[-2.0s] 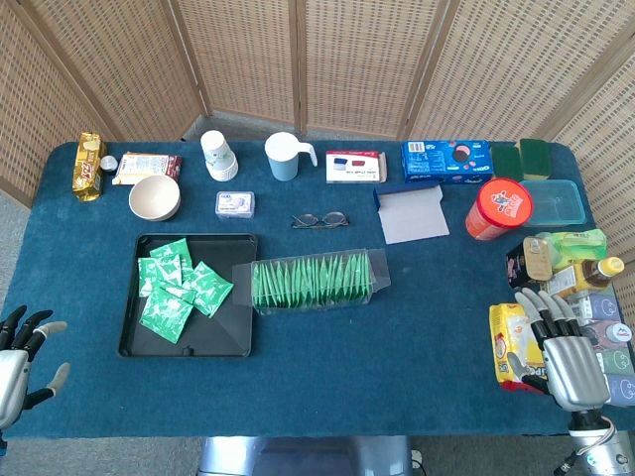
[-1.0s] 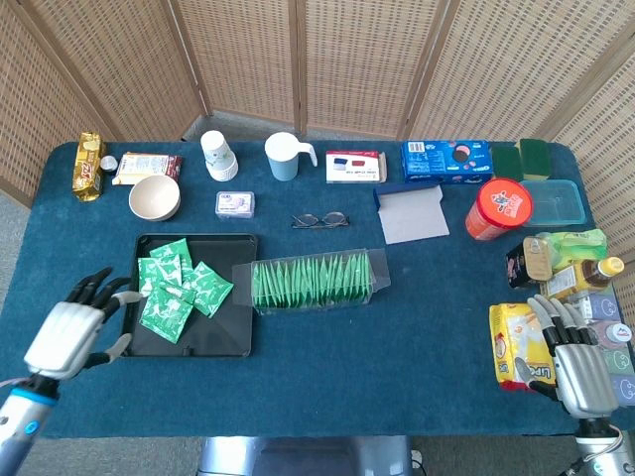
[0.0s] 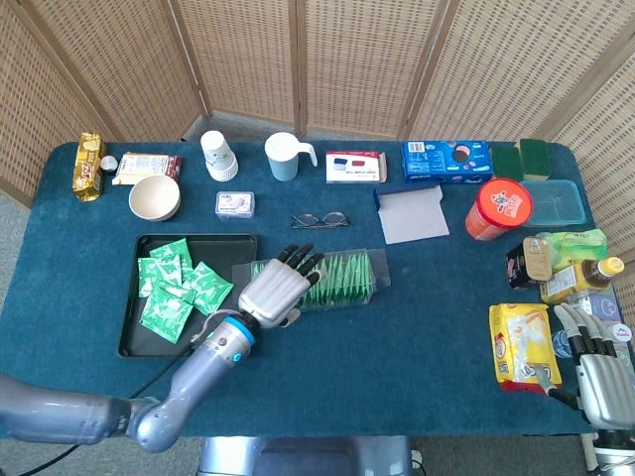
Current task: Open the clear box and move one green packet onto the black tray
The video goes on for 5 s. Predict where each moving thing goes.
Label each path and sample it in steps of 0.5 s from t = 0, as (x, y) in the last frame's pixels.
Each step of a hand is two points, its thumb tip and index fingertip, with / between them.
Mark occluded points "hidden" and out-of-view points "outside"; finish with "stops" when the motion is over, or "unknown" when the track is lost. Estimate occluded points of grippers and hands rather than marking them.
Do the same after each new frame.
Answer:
clear plastic box with lid: (312, 281) (312, 281) (312, 281) (312, 277) (312, 272) (311, 265) stops
left robot hand: (298, 311)/(323, 272) (308, 305)/(330, 266) (305, 287)/(326, 246) (300, 256)/(313, 228) (297, 241)/(302, 223) (295, 238)/(293, 225) (293, 239)/(298, 206) (284, 233)/(294, 181) (285, 267)/(311, 239) (296, 280)/(313, 265) (306, 283)/(322, 271)
right robot hand: (539, 368)/(556, 307) (546, 370)/(568, 312) (549, 372)/(574, 315) (547, 374)/(571, 316) (545, 374)/(569, 318) (543, 373)/(566, 318) (544, 374)/(567, 317) (546, 375)/(570, 318) (544, 377)/(568, 319) (547, 378)/(572, 321) (551, 379)/(576, 322)

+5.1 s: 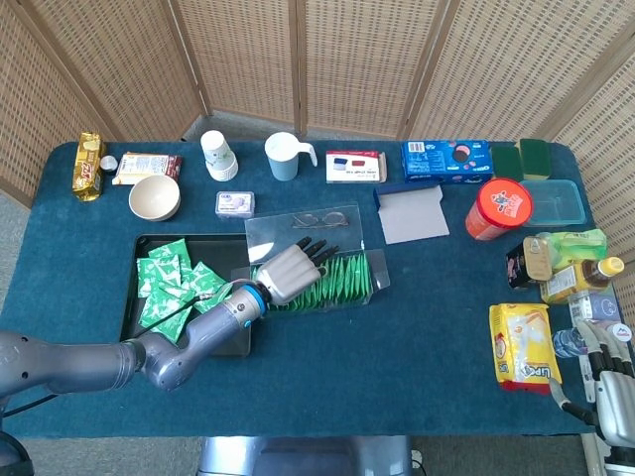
green packet: (307, 282) (307, 282) (307, 282) (307, 282) (307, 282) (308, 281) (306, 278) (268, 265) (196, 261) (130, 270) (132, 277)
green packet: (160, 276) (160, 276) (160, 276) (160, 276) (160, 276) (160, 276) (160, 276) (160, 276) hidden (160, 276) (156, 295)
left robot hand: (308, 284)/(324, 271) (305, 282)/(317, 272) (306, 280)/(319, 269) (306, 278)/(317, 267) (306, 275)/(316, 265) (308, 271)/(317, 261) (302, 267)/(312, 255) (255, 264)/(266, 248) (174, 272)/(186, 248) (106, 289)/(115, 259) (105, 296)/(113, 255)
right robot hand: (552, 380)/(576, 322) (553, 380)/(579, 323) (556, 381)/(584, 324) (560, 381)/(589, 325) (562, 382)/(591, 325) (563, 382)/(593, 325) (561, 381)/(591, 324) (549, 373)/(576, 314) (531, 364)/(552, 304) (513, 357)/(528, 298) (511, 356)/(527, 297)

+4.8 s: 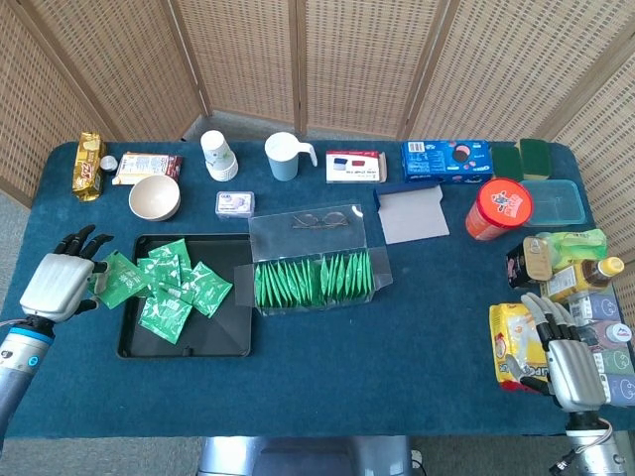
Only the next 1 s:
green packet: (119, 279) (151, 276) (157, 279)
green packet: (160, 276) (150, 324) (149, 327)
left robot hand: (98, 297)/(105, 270) (116, 296)/(126, 234) (83, 318)/(82, 251)

